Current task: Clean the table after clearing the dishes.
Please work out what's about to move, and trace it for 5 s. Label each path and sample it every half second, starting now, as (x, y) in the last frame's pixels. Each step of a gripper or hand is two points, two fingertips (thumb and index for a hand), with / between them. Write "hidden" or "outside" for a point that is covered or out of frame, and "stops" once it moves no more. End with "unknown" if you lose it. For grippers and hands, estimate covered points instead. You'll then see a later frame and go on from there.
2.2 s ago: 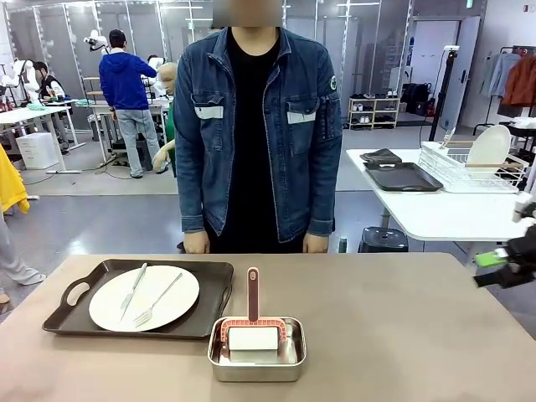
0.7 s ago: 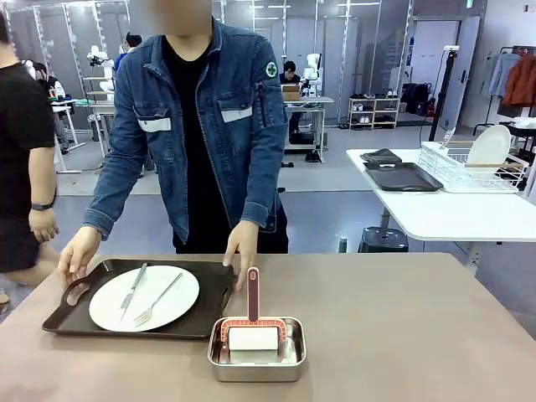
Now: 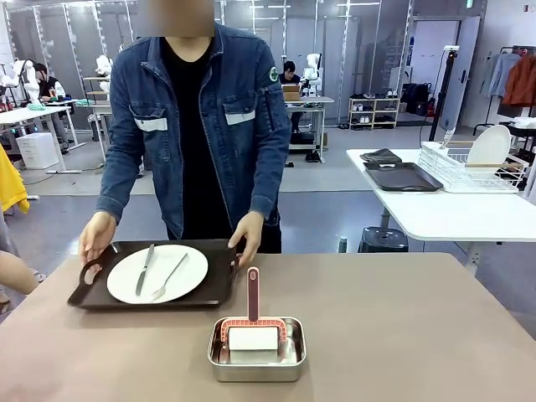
dark serving tray: (156, 274) (241, 233) (336, 199) (387, 178) (405, 174) stops
white plate: (157, 274) (237, 229) (333, 197) (383, 175) (397, 169) (398, 169) (399, 171) stops
metal knife: (145, 270) (221, 230) (329, 193) (381, 172) hidden (397, 168) (398, 170) stops
metal fork: (169, 278) (246, 230) (334, 200) (385, 177) hidden (401, 172) (403, 174) (404, 176) (403, 176) (401, 169) (401, 137)
dark grey cloth: (381, 156) (381, 156) (381, 156) (381, 156) hidden (381, 156) (381, 156) (381, 156) (380, 155) (381, 150) (394, 130)
hand on the left: (87, 249)/(84, 264) (169, 224)/(169, 239) (303, 195)/(307, 214) (389, 173)/(394, 188) (418, 171)/(417, 180) (413, 170)/(410, 182) (410, 172)/(407, 181) (407, 173)/(404, 181) (406, 172)/(401, 179) (403, 168)/(399, 174) (402, 139)/(400, 145)
hand on the right: (230, 246)/(240, 265) (296, 205)/(298, 221) (344, 168)/(347, 179) (354, 152)/(353, 159) outside outside outside (384, 145)/(386, 151) outside outside outside
robot's left gripper: outside outside (97, 228)/(93, 249) (199, 226)/(189, 248) (248, 245)/(232, 263) (248, 245)/(232, 263) (249, 246)/(233, 261) (253, 246)/(234, 240) (254, 252)/(242, 234) (249, 273)/(244, 258) (253, 295)/(250, 279)

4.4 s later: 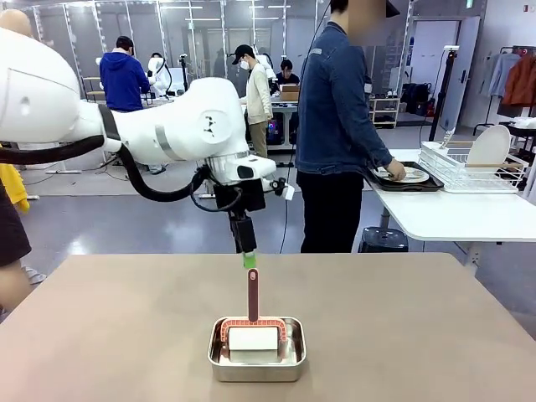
metal knife: (400, 173) (400, 173) (400, 173) (400, 173) (400, 173) (400, 173) (400, 173) (400, 173) (400, 173) (400, 173) (406, 142)
metal fork: (400, 175) (401, 143) (402, 121) (397, 130) (404, 127) (396, 132) (423, 127) (445, 138) (453, 145) stops
pink lint roller: (253, 318) (253, 318) (253, 318) (253, 318) (256, 314) (240, 256) (231, 257) (204, 282) (215, 279) (196, 276) (190, 296)
dark grey cloth: (379, 154) (392, 134) (401, 121) (400, 130) (398, 123) (396, 125) (393, 129) (382, 137) hidden (384, 131) (392, 131)
hand on the left: (404, 173)/(399, 180) (402, 145)/(400, 151) (400, 124)/(399, 131) (394, 134)/(394, 141) (402, 131)/(401, 139) (394, 139)/(393, 146) (424, 127)/(425, 133) (445, 135)/(445, 143) (431, 156)/(428, 163) (402, 171)/(399, 177) (409, 142)/(407, 148)
hand on the right: outside outside (384, 117)/(394, 122) (399, 122)/(402, 128) (390, 116)/(395, 123) (390, 116)/(394, 124) outside outside outside outside outside
robot's left gripper: (251, 268)/(245, 252) (253, 292)/(249, 276) (253, 303)/(252, 294) (254, 303)/(252, 296) (256, 299)/(255, 296) (238, 229)/(233, 230) (215, 239)/(211, 243) (190, 270)/(186, 274) (200, 266)/(196, 270) (179, 264)/(176, 269) (173, 285)/(170, 290)

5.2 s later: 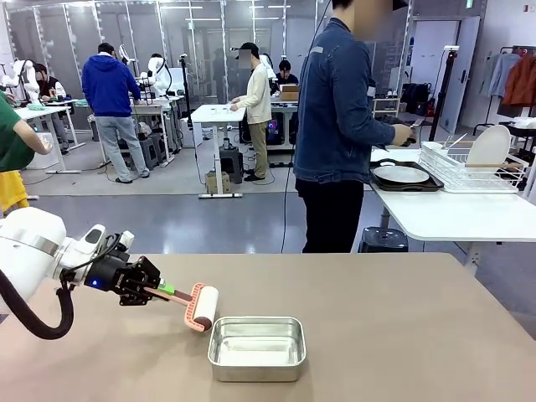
white plate: (401, 174) (401, 174) (401, 174) (401, 174) (401, 174) (401, 174) (401, 174) (400, 174) (402, 163) (408, 148) (418, 149)
metal knife: (409, 130) (409, 129) (410, 128) (399, 131) (408, 131) (441, 120) (445, 131) (449, 142) (451, 147) stops
pink lint roller: (188, 304) (160, 306) (133, 307) (87, 306) (47, 299) (26, 278) (24, 278) (22, 277) (48, 278) (98, 283) (165, 299)
dark grey cloth: (395, 131) (398, 132) (400, 132) (403, 137) (398, 134) (393, 135) (391, 139) (389, 144) (396, 141) (403, 138) (391, 146)
hand on the left: (411, 130)/(410, 137) (411, 129)/(410, 136) (411, 128)/(410, 135) (399, 135)/(398, 142) (410, 136)/(409, 143) (438, 122)/(440, 128) (428, 144)/(429, 151) (417, 166)/(419, 173) (409, 160)/(409, 168) (407, 142)/(404, 150) (415, 144)/(411, 153)
hand on the right: outside outside outside (400, 122)/(400, 130) (389, 117)/(394, 126) outside outside outside outside (402, 134)/(404, 137) outside
robot's left gripper: (172, 292)/(169, 298) (165, 298)/(162, 304) (128, 297)/(124, 303) (67, 295)/(64, 300) (31, 289)/(26, 294) (3, 261)/outside outside (0, 263)/outside (13, 260)/(9, 263) (73, 261)/(72, 261) (152, 282)/(153, 276)

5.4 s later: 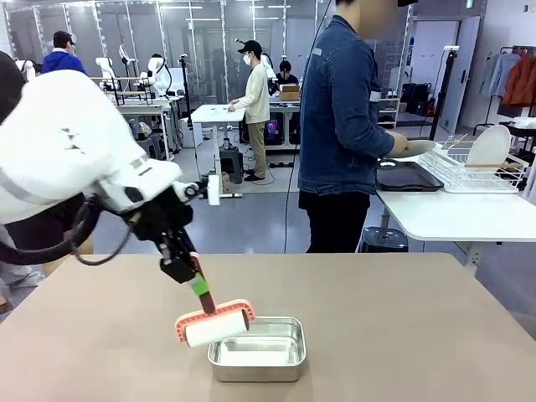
white plate: (408, 149) (421, 145) (438, 143) (467, 147) (476, 151) stops
pink lint roller: (212, 308) (234, 314) (246, 319) (253, 322) stops
dark grey cloth: (385, 142) (403, 135) (401, 132) (380, 139) (372, 143) (378, 149) (379, 160) stops
hand on the left: (409, 143)/(405, 152) (421, 141)/(418, 149) (443, 135)/(442, 144) (476, 130)/(479, 142) (484, 135)/(486, 148) (440, 165)/(439, 175) (342, 206)/(347, 212) (356, 201)/(361, 204) (348, 204)/(354, 207) (340, 207)/(347, 210) (325, 211)/(331, 215)
hand on the right: outside (409, 124)/(413, 126) outside outside outside outside (377, 151)/(378, 154) (379, 154)/(384, 149) outside outside outside
robot's left gripper: (203, 292)/(204, 285) (232, 303)/(233, 296) (247, 308)/(247, 300) (259, 312)/(259, 305) (260, 312)/(257, 287) (261, 301)/(257, 273) (252, 287)/(247, 258) (257, 295)/(253, 266) (246, 273)/(239, 251) (138, 222)/(137, 231) (6, 245)/(13, 265)

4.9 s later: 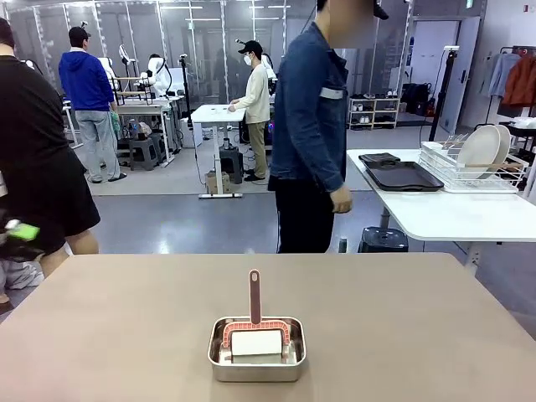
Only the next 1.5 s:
hand on the left: (334, 209)/(341, 213) (289, 219)/(292, 224) (244, 228)/(244, 235) (217, 234)/(214, 241)
robot's left gripper: (28, 239)/(33, 258) outside outside outside

